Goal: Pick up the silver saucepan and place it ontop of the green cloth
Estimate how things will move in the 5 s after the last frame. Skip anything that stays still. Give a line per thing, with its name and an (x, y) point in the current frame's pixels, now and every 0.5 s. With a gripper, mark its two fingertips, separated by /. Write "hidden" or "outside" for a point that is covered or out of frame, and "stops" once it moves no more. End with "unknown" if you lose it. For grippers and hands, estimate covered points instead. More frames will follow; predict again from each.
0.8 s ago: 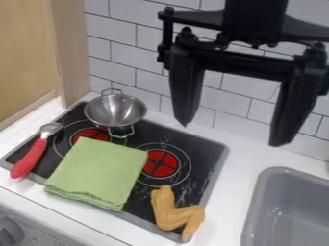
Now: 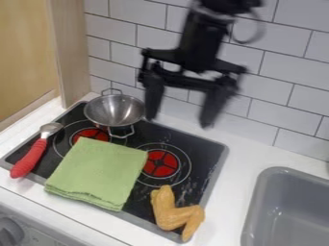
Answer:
silver saucepan: (115, 111) (115, 111) (115, 111) (115, 111) (114, 111) (111, 112) (103, 101) (99, 110) (99, 133) (99, 153) (99, 159)
black robot gripper: (150, 121)/(204, 127) (152, 116)/(191, 118) (137, 116)/(171, 122) (126, 118)/(158, 126) (127, 121)/(149, 127) (131, 122)/(141, 125) (124, 110)/(132, 114) (122, 118)/(130, 123) (124, 142)/(132, 146) (125, 163)/(134, 166) (123, 161)/(141, 164)

